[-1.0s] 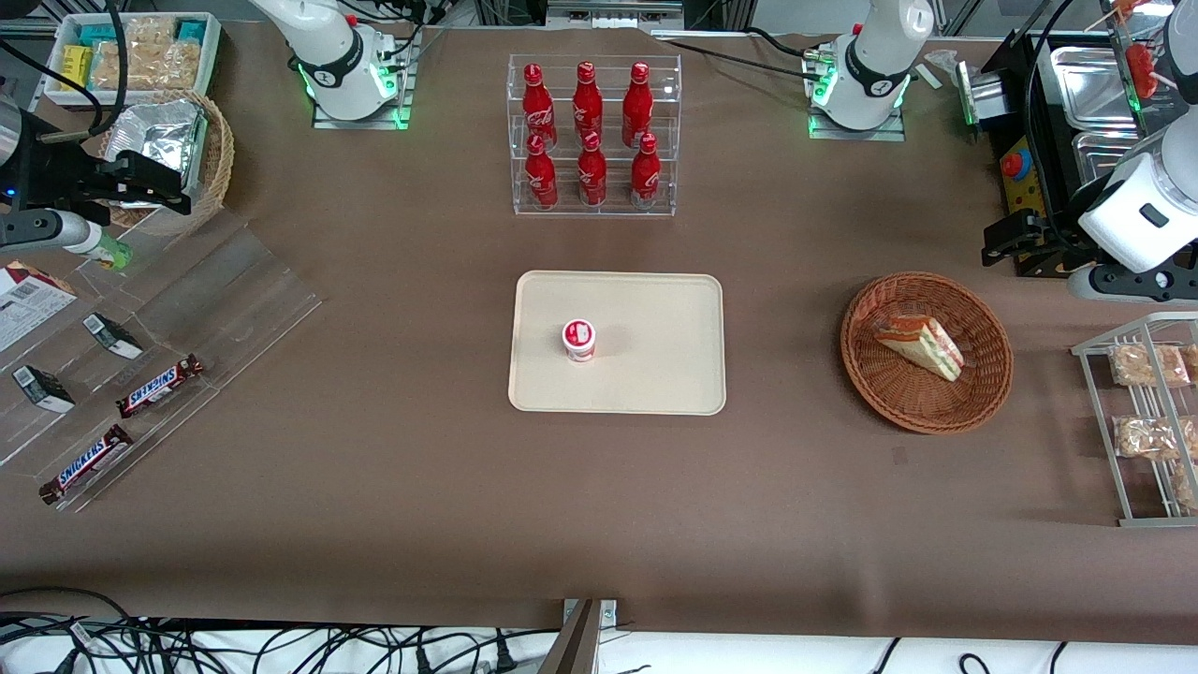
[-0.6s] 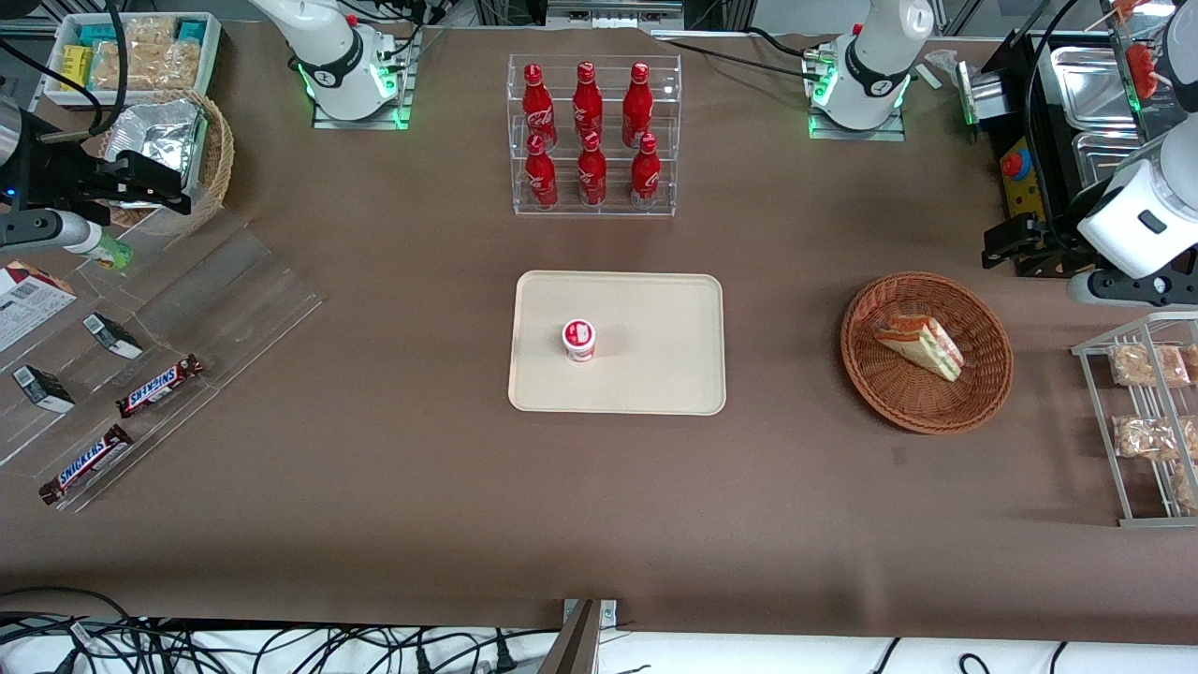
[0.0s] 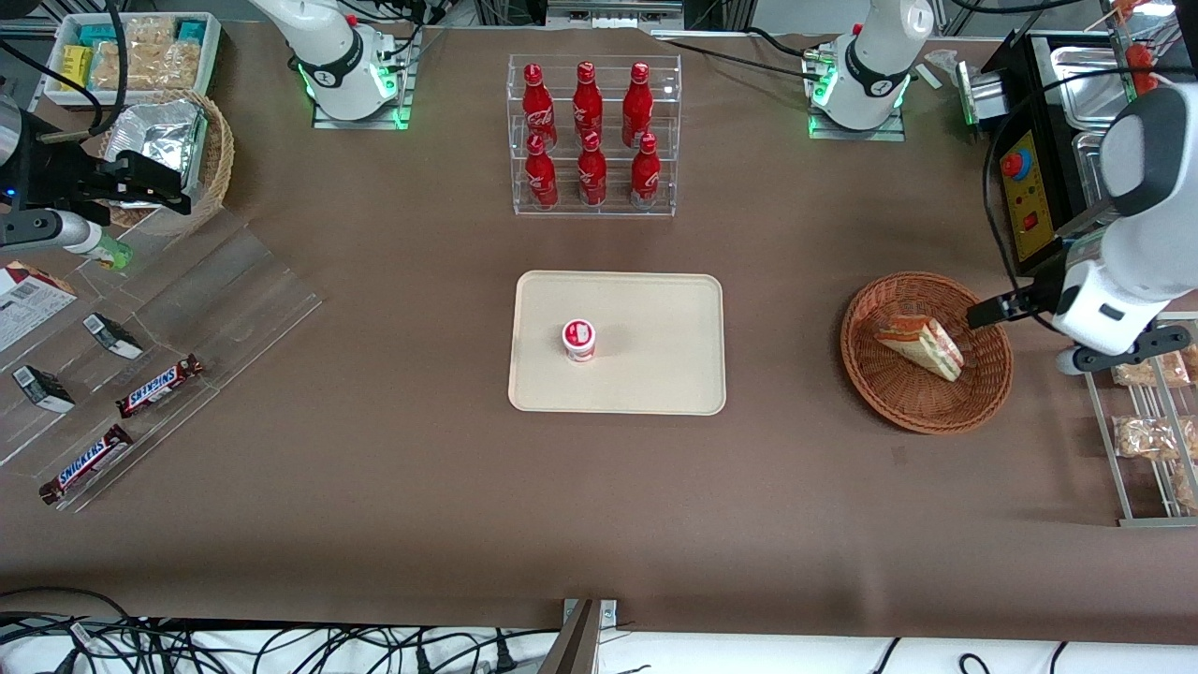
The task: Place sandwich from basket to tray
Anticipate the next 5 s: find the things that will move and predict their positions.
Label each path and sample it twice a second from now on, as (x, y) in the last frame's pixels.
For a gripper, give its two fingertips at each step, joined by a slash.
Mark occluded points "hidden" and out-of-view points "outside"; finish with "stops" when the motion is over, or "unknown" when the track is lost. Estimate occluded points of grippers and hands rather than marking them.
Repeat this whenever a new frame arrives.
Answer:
wrapped triangular sandwich: (923, 344) (923, 344) (923, 344) (923, 344) (924, 344) (953, 342) (982, 339) (941, 325) (874, 313) (782, 323) (712, 330)
gripper: (972, 321)/(1034, 306) (944, 350)/(986, 316) (923, 356)/(956, 319) (911, 355)/(942, 320) (913, 347)/(926, 331) (940, 339)/(947, 330) (976, 331)/(986, 324) (937, 314)/(950, 310) (882, 299)/(895, 297) (776, 289)/(789, 291) (711, 303)/(721, 305)

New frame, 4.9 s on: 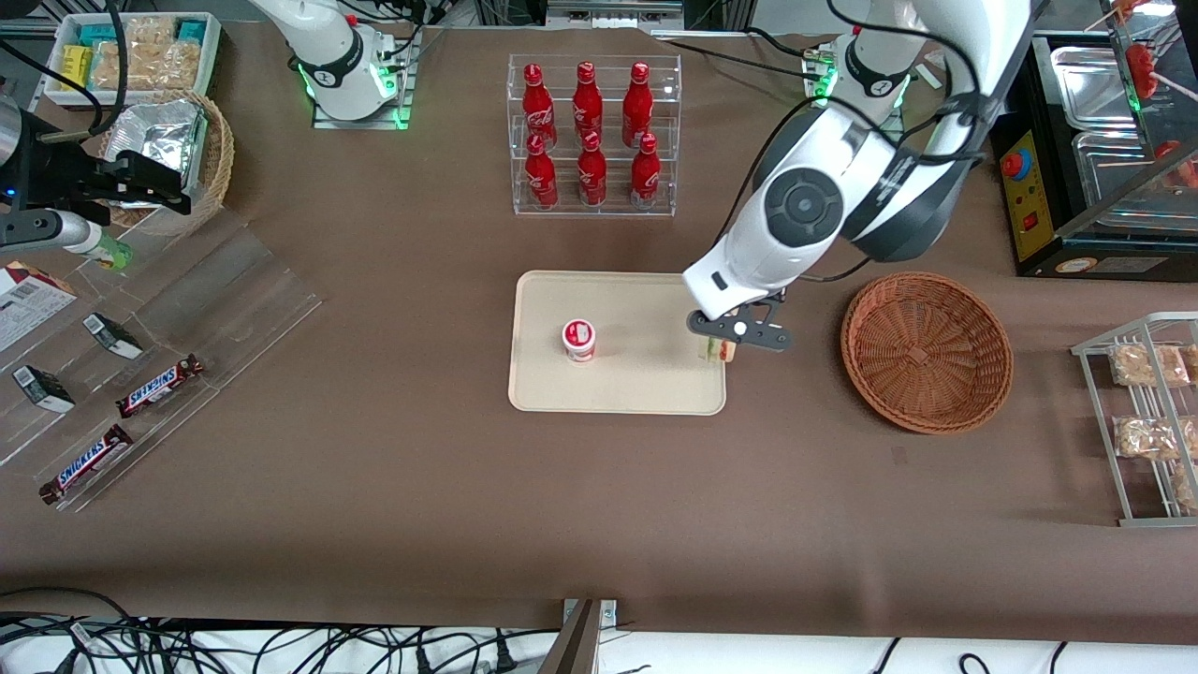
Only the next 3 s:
wrapped triangular sandwich: (717, 330) (691, 331) (672, 331) stops
gripper: (718, 298)/(728, 300) (682, 316)/(692, 318) (667, 317)/(681, 319) (655, 316)/(688, 319) (667, 335)/(720, 334) (775, 336)/(838, 318) (841, 324)/(905, 300)

